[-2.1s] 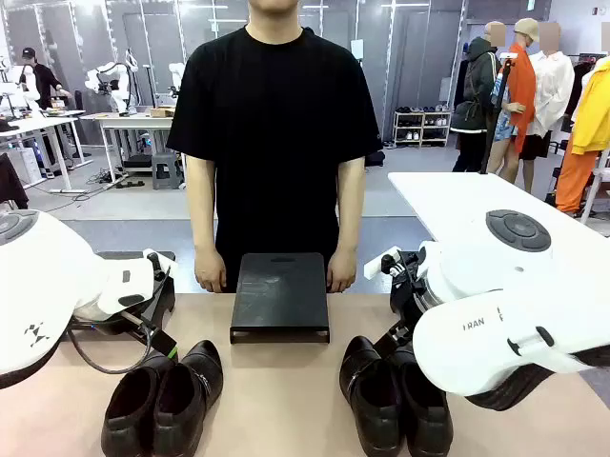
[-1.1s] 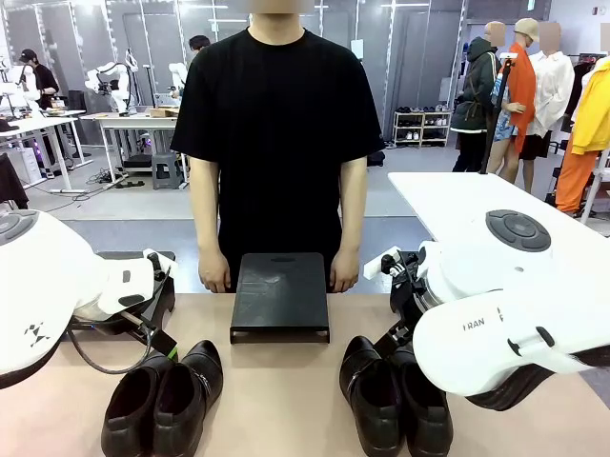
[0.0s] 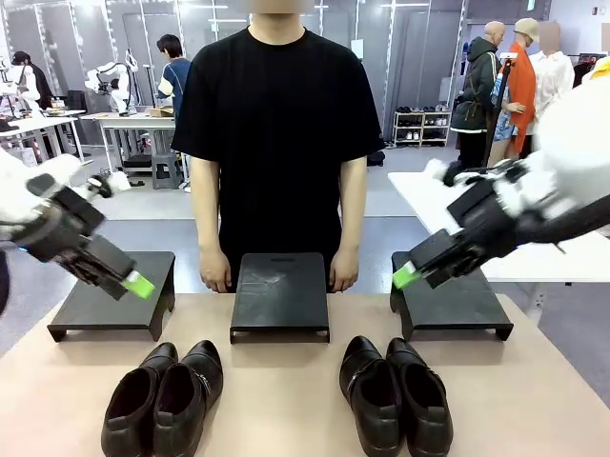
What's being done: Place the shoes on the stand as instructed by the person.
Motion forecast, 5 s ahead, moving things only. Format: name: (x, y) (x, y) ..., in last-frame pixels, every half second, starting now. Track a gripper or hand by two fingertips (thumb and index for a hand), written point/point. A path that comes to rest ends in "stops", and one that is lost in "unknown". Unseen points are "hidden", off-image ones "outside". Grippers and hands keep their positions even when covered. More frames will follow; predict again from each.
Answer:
hand on the left: (230, 286)/(224, 292) (231, 286)/(225, 292) (235, 286)/(232, 292) (241, 286)/(237, 292) (238, 289)/(233, 297) (223, 291)/(217, 301) (210, 290)/(203, 302) (219, 291)/(213, 302) (234, 290)/(228, 299) (251, 287)/(246, 295) (259, 285)/(255, 294)
hand on the right: (331, 285)/(335, 291) (333, 285)/(338, 291) (338, 286)/(343, 291) (343, 282)/(348, 286) (370, 216)/(381, 220) (377, 196)/(394, 205) (363, 225)/(385, 239) (373, 218)/(396, 233) (377, 215)/(399, 232) stops
robot's left gripper: (144, 293)/(124, 295) outside/(4, 285) outside outside stops
robot's right gripper: (431, 285)/(402, 279) (573, 302)/(565, 269) outside outside outside outside outside outside outside outside/(593, 254) (499, 317)/(451, 297)

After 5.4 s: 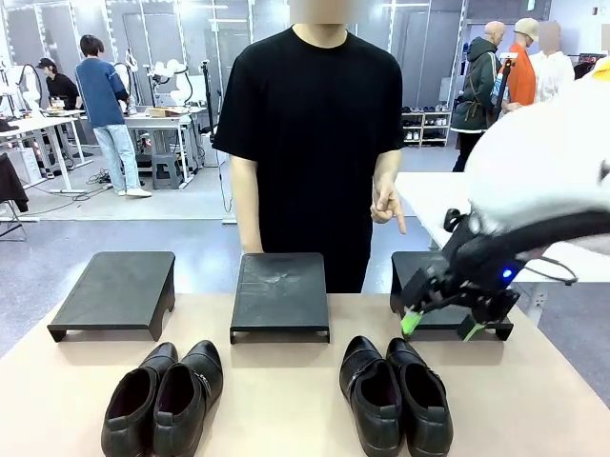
pair of black dress shoes: (396, 397) (396, 397) (396, 397) (396, 397) (396, 397) (396, 396) (434, 342) (489, 308) (490, 313) (481, 295) (473, 277)
hand on the left: (265, 284)/(261, 293) (239, 284)/(234, 290) stops
hand on the right: (382, 210)/(404, 233) (379, 207)/(402, 229) (377, 207)/(399, 229) (378, 207)/(401, 230) (379, 208)/(403, 230) (379, 208)/(403, 230) (378, 206)/(401, 228) (376, 203)/(399, 226) (374, 202)/(397, 225) stops
robot's right gripper: (457, 339)/(405, 330) (436, 373)/(384, 369) (428, 393)/(378, 391) (406, 402)/(399, 402) (401, 409)/(397, 409) (399, 407)/(395, 407) (436, 355)/(431, 355) (495, 317)/(490, 317) (498, 322)/(493, 322) (495, 315)/(490, 315) (481, 284)/(477, 284)

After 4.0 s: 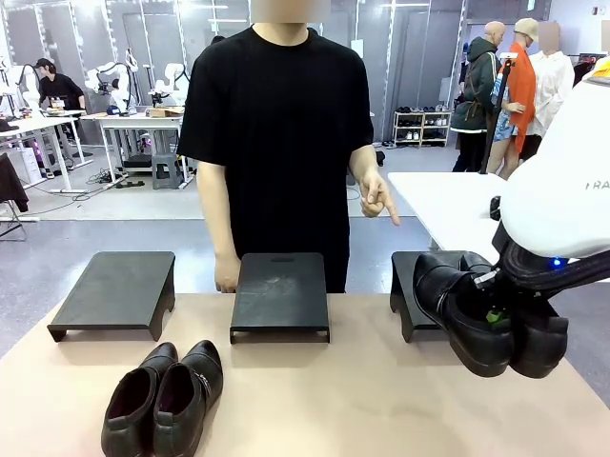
pair of black dress shoes: (490, 313) (481, 295) (473, 277) (460, 271) (453, 271) (449, 272) (448, 276) stops
hand on the right: (374, 202)/(397, 225) (373, 201)/(397, 223) (372, 199)/(397, 221) (370, 196)/(396, 218) (372, 197)/(398, 217) (374, 198)/(401, 219) (376, 199)/(402, 221) (376, 200)/(402, 222) (377, 201)/(402, 222) (374, 221)/(392, 235) (367, 260)/(375, 263)
robot's right gripper: (498, 322)/(493, 322) (495, 315)/(490, 315) (481, 284)/(477, 284) (467, 279)/(463, 279) (460, 277)/(457, 277) (455, 279)/(452, 279) (459, 281)/(445, 280) (469, 274)/(437, 272) stops

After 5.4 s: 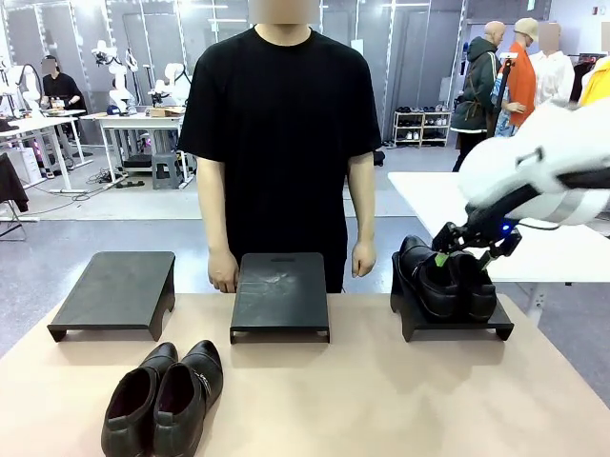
hand on the left: (236, 286)/(232, 292) (236, 286)/(231, 292) (234, 281)/(228, 287) (231, 268)/(223, 271) (203, 226)/(193, 229) (152, 180)/(135, 181) (178, 227)/(153, 244) (177, 227)/(151, 245) (182, 218)/(155, 236) (187, 209)/(159, 228) (187, 209)/(160, 227)
hand on the right: (355, 274)/(361, 276) (338, 286)/(344, 288) (338, 286)/(343, 289) (337, 289)/(343, 293) (344, 290)/(350, 295) (327, 290)/(333, 297) (319, 288)/(325, 295) (323, 289)/(329, 296) (335, 290)/(342, 297) (348, 290)/(355, 298) (349, 291)/(356, 298)
robot's left gripper: outside outside outside outside outside outside outside outside outside (71, 335)/(41, 343) (105, 354)/(70, 357)
robot's right gripper: (480, 267)/(440, 262) (534, 282)/(506, 260) outside outside outside stops

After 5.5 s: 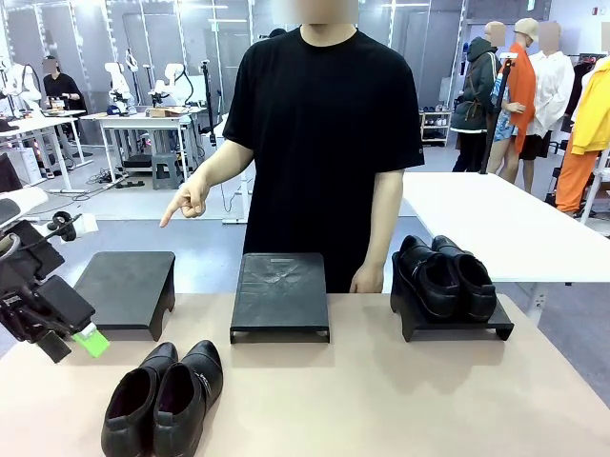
pair of black dress shoes: (162, 402) (162, 402) (162, 402) (162, 402) (162, 402) (162, 402) (162, 402) (159, 379) (144, 355) (133, 345) (122, 308)
robot's left gripper: (101, 353)/(68, 356) (156, 373)/(112, 373) (184, 383)/(134, 385) (173, 393)/(120, 395) (177, 396)/(126, 398) (157, 413)/(155, 413) (163, 413)/(153, 413) (164, 399)/(162, 399) (133, 351)/(129, 351) (130, 355)/(126, 355) (118, 314)/(113, 314)

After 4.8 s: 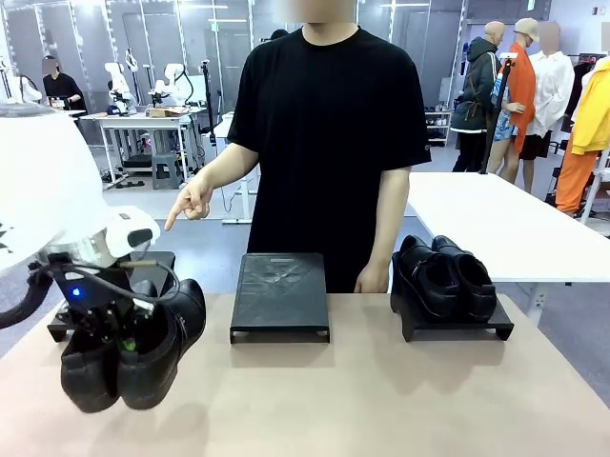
pair of black dress shoes: (132, 345) (100, 274) (96, 255) (105, 260) (109, 265) (112, 269) (115, 272) (117, 274) stops
hand on the left: (192, 209)/(166, 229) (192, 207)/(166, 227) (192, 202)/(165, 221) (191, 195)/(164, 213) (191, 194)/(163, 212) (190, 196)/(162, 214) (189, 197)/(161, 216) (189, 198)/(160, 216) (189, 198)/(160, 216) (197, 202)/(174, 218) (210, 213)/(195, 227)
robot's left gripper: (129, 349)/(125, 349) (81, 265)/(77, 265) (92, 269)/(89, 269) (98, 267)/(94, 267) (104, 271)/(101, 271) (103, 277)/(100, 277) (109, 281)/(106, 281) (118, 281)/(102, 279) (123, 275)/(102, 273) (127, 268)/(88, 265) (126, 271)/(88, 267)

